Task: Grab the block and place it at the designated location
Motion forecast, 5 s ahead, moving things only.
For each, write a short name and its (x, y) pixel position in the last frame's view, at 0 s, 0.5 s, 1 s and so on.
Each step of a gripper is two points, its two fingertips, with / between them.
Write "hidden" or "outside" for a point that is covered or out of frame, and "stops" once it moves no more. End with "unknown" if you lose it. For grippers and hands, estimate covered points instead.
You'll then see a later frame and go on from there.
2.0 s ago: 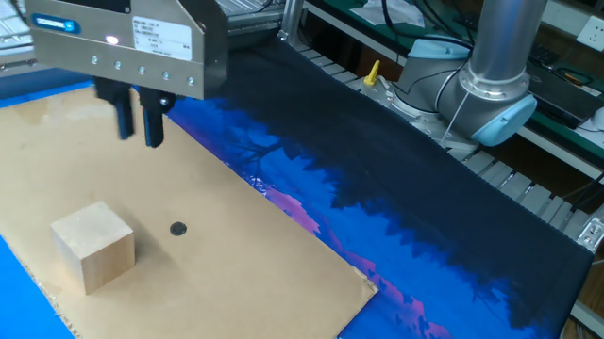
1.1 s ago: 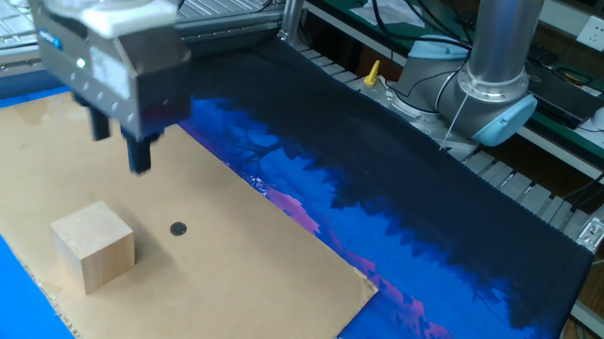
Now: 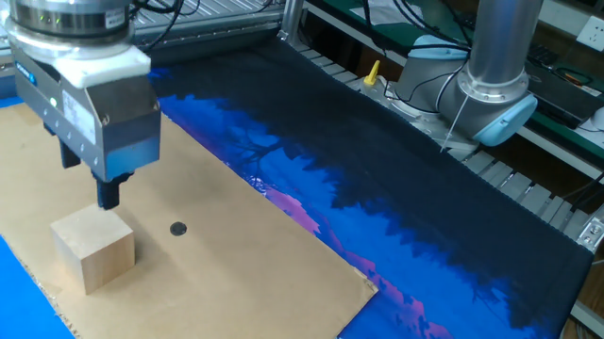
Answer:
gripper: (112, 202)/(78, 167) (105, 225)/(71, 188) (102, 238)/(68, 200) (97, 244)/(65, 205) (97, 249)/(64, 210) (107, 248)/(73, 208) (107, 250)/(73, 211) (106, 252)/(71, 213) (115, 261)/(68, 209) (107, 252)/(72, 213) (102, 249)/(67, 209)

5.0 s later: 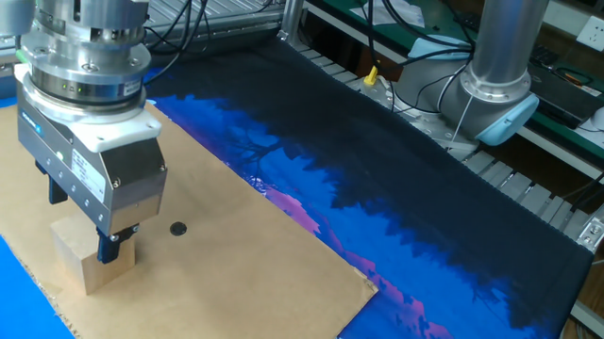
gripper: (102, 249)/(67, 209) (100, 252)/(66, 212) (98, 252)/(76, 226) (93, 247)/(82, 233) (89, 239)/(86, 235) (89, 238)/(86, 234) (89, 238)/(86, 234) (90, 239)/(86, 235) (89, 240)/(86, 235) (94, 239)/(90, 235) (118, 239)/(115, 235)

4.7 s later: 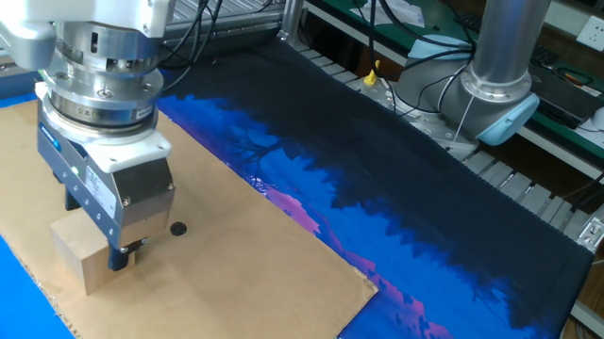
wooden block: (92, 247) (91, 254) (89, 261) (87, 268) (87, 271) stops
gripper: (100, 238)/(97, 234) (124, 239)/(121, 235) (123, 245)/(120, 241) (108, 259)/(105, 255) (107, 268)/(98, 258) (92, 278)/(81, 264) (75, 281)/(71, 276) (107, 328)/(47, 263) (83, 304)/(69, 290) (75, 294)/(62, 281) (71, 292)/(58, 278)

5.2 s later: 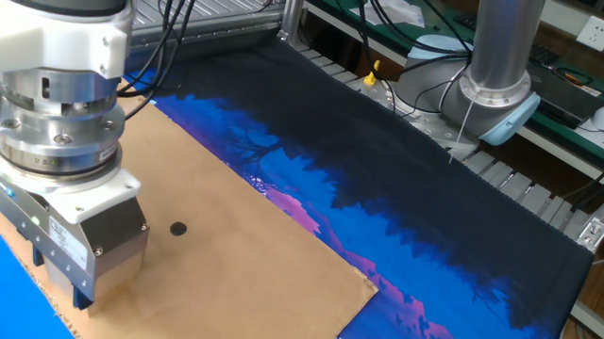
wooden block: (92, 269) (106, 260) (125, 253) (143, 243) (157, 235) (157, 226) (156, 220) (171, 215) (183, 211) (192, 212) (186, 227)
gripper: (66, 284)/(62, 279) (83, 274)/(78, 270) (98, 273)/(93, 269) (123, 257)/(119, 253) (139, 252)/(135, 248) (141, 242)/(137, 238) (135, 234)/(131, 231) (144, 230)/(139, 226) (167, 226)/(163, 222) (175, 225)/(171, 221) (170, 238)/(166, 235)

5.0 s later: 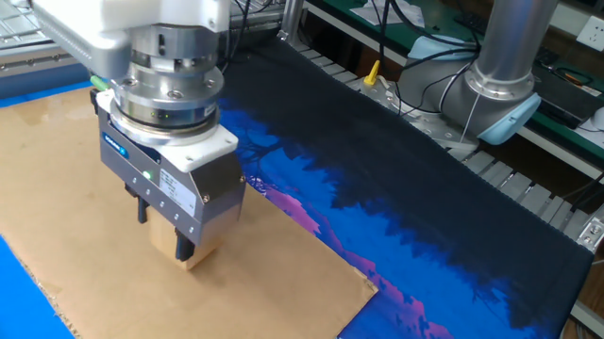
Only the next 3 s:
gripper: (170, 239)/(166, 235) (163, 242)/(159, 238) (164, 237)/(160, 233) (169, 235)/(165, 231) (197, 252)/(157, 221) (192, 228)/(149, 198) (183, 213)/(153, 191)

